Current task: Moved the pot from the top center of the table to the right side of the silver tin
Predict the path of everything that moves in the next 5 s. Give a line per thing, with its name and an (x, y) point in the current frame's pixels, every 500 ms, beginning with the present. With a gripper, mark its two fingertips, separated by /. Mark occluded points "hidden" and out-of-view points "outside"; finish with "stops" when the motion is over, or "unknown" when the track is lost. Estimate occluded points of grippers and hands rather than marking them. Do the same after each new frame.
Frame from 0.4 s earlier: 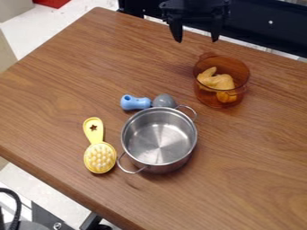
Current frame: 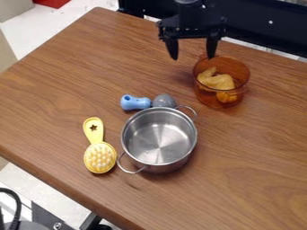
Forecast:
orange transparent pot: (221, 81) (221, 81) (221, 81) (221, 81) (221, 81) (223, 82) (233, 91) (246, 106) (253, 124) (246, 145) (246, 154)
toy chicken wing: (218, 82) (218, 82) (218, 82) (218, 82) (218, 82) (220, 84) (230, 91) (243, 103) (249, 121) (243, 143) (244, 154)
black robot gripper: (175, 60)/(210, 59) (180, 68)/(217, 67) (185, 76)/(223, 75) (184, 81)/(223, 80) (180, 87)/(218, 87) (190, 92)/(210, 92) (200, 95)/(212, 94) (213, 102)/(221, 102) (220, 114)/(227, 116) (214, 131)/(221, 134) (214, 139)/(221, 143)

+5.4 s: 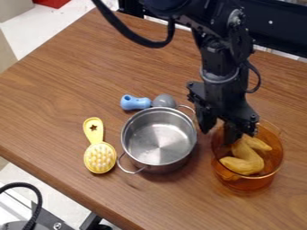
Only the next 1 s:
black robot gripper: (204, 133)/(228, 144) (206, 113)/(243, 131) (206, 89)/(245, 102)

